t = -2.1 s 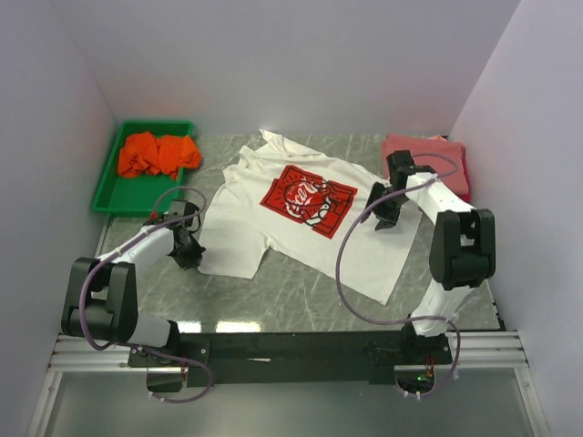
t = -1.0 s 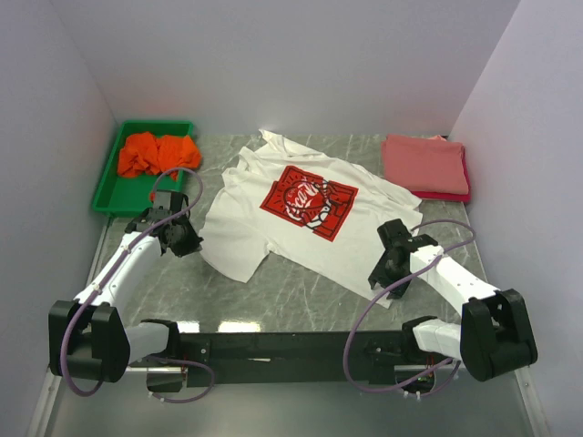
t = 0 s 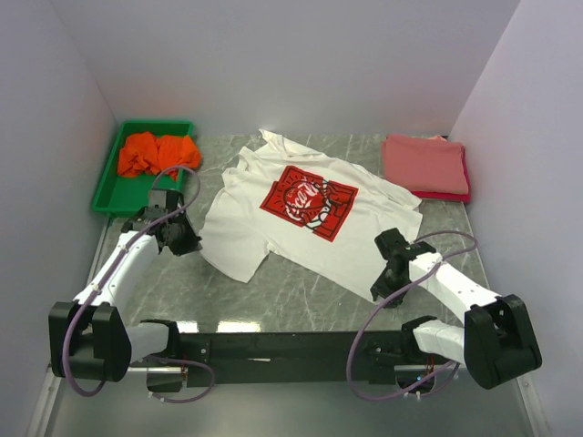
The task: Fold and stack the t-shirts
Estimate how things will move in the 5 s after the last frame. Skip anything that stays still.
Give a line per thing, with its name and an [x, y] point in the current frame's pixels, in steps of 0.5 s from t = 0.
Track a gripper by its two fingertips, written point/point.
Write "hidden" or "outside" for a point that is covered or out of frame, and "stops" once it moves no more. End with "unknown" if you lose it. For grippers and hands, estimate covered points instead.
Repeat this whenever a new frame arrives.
white t-shirt with red Coca-Cola print: [308, 217] [305, 220] [302, 223] [298, 226] [299, 224] [303, 216] [307, 211] stops
robot's left gripper: [201, 247]/[201, 247] [194, 242]/[194, 242] [181, 250]/[181, 250] [177, 259]/[177, 259] [191, 237]/[191, 237] [210, 191]/[210, 191] [219, 173]/[219, 173] [227, 161]/[227, 161] [230, 160]/[234, 158] [217, 177]/[238, 166] [202, 216]/[221, 205]
robot's right gripper: [376, 300]/[384, 306] [380, 305]/[380, 305] [379, 310]/[379, 310] [374, 317]/[374, 317] [373, 296]/[373, 296] [382, 280]/[382, 280] [394, 274]/[394, 274] [395, 261]/[395, 261] [398, 256]/[399, 256] [398, 248]/[412, 255] [396, 273]/[409, 281]

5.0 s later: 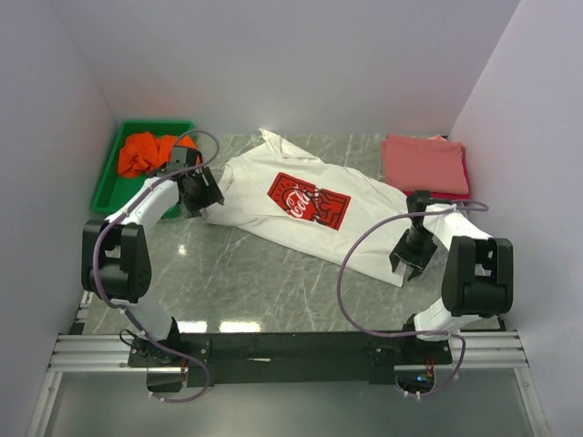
robot's left gripper: [203, 214]/[222, 203] [201, 222]/[217, 212] [207, 226]/[219, 217] [214, 220]/[216, 218] [211, 206]/[211, 206] [202, 220]/[202, 220] [192, 215]/[210, 210] [221, 212]/[237, 207] [235, 224]/[245, 221] [243, 223]/[243, 223] [255, 207]/[255, 207]
robot's right gripper: [395, 272]/[409, 279] [397, 278]/[409, 286] [394, 280]/[403, 286] [395, 282]/[396, 283] [397, 283]/[397, 283] [399, 287]/[399, 287] [401, 288]/[402, 289] [399, 274]/[413, 283] [396, 263]/[409, 272] stops

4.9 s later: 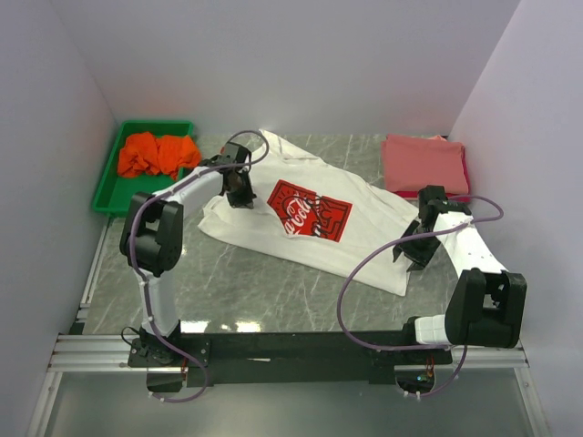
robot's left gripper: [253, 207]/[253, 207] [267, 202]/[267, 202] [276, 197]/[287, 190] [258, 187]/[271, 177] [238, 197]/[252, 186] [209, 194]/[224, 184] [202, 208]/[218, 200] [208, 220]/[221, 214] [205, 219]/[216, 214] [206, 218]/[212, 215] [202, 217]/[203, 217]
robot's right gripper: [396, 261]/[408, 270] [395, 263]/[407, 271] [395, 259]/[406, 267] [398, 254]/[410, 261] [405, 255]/[408, 257] [408, 256]/[408, 256] [414, 256]/[414, 256] [413, 259]/[413, 259] stops

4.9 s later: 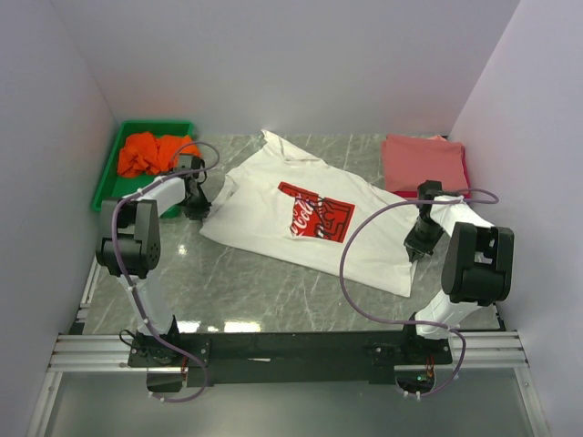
white t-shirt with red Coca-Cola print: [308, 216] [306, 217] [305, 218] [305, 218] [304, 218] [302, 220] [302, 221] [303, 221] [303, 222] [295, 226] [288, 238]
robot's left gripper: [201, 218]/[204, 216] [197, 219]/[198, 219] [185, 217]/[191, 214] [198, 222]/[204, 219] [204, 220]/[204, 220] [189, 229]/[191, 228] [187, 215]/[197, 212] [231, 219]/[240, 216] [229, 224]/[236, 222] [219, 235]/[225, 232] [211, 248]/[217, 244]
robot's right gripper: [413, 261]/[413, 261] [413, 264]/[413, 264] [414, 266]/[414, 266] [414, 267]/[414, 267] [414, 267]/[414, 267] [414, 267]/[414, 267] [414, 268]/[414, 268] [420, 268]/[424, 270] [409, 250]/[419, 255] [382, 256]/[390, 260] [377, 265]/[386, 269]

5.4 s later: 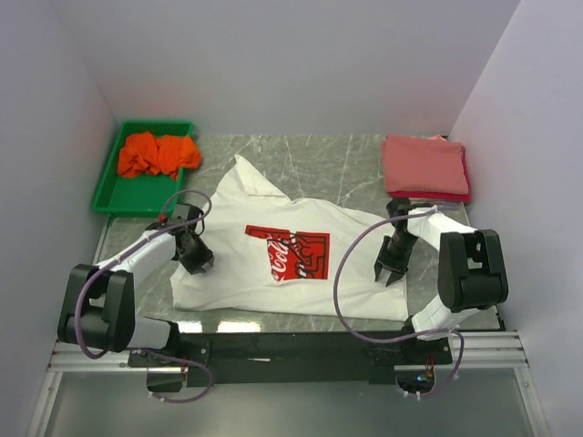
white t-shirt with red Coca-Cola print: [283, 251] [283, 251] [283, 251] [283, 251] [283, 251] [283, 251] [283, 251] [283, 251] [283, 250] [282, 243] [280, 224]
robot's left gripper: [204, 270]/[211, 264] [210, 196]/[218, 191] [232, 167]/[238, 163] [234, 163]/[240, 159] [236, 157]/[240, 153] [238, 154]/[241, 150] [233, 162]/[238, 157] [234, 159]/[238, 154] [239, 156]/[239, 156] [232, 138]/[232, 138] [221, 121]/[221, 121]
robot's right gripper: [377, 280]/[386, 284] [396, 222]/[406, 228] [392, 230]/[399, 234] [389, 235]/[396, 239] [390, 237]/[390, 237] [390, 237]/[390, 237] [390, 237]/[390, 237] [389, 237]/[389, 237] [389, 237]/[389, 237] [391, 215]/[391, 215] [389, 191]/[389, 191]

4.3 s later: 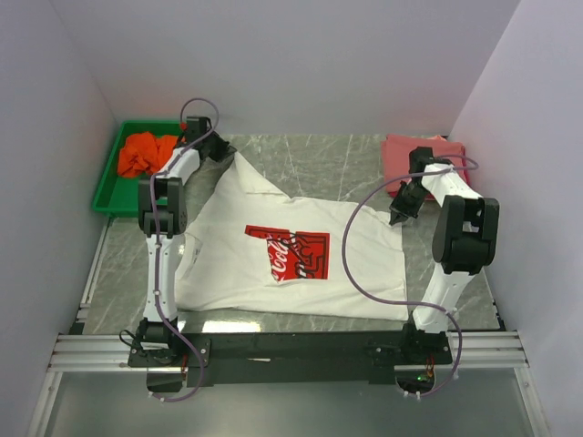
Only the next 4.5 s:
white t-shirt with red Coca-Cola print: [283, 249] [280, 229] [279, 225] [278, 232] [280, 242] stops
robot's left gripper: [235, 150]/[235, 150] [225, 125]/[225, 125] [214, 126]/[214, 126] [203, 147]/[203, 147] [192, 183]/[192, 183] [184, 205]/[184, 205] [180, 222]/[180, 222] [185, 229]/[185, 229] [179, 228]/[179, 228] [186, 229]/[186, 229]
robot's right gripper: [391, 224]/[391, 224] [390, 203]/[390, 203] [388, 193]/[388, 193] [390, 207]/[390, 207] [391, 231]/[391, 231] [393, 243]/[393, 243] [393, 250]/[401, 254] [352, 241]/[359, 242] [276, 246]/[283, 245] [225, 262]/[233, 260]

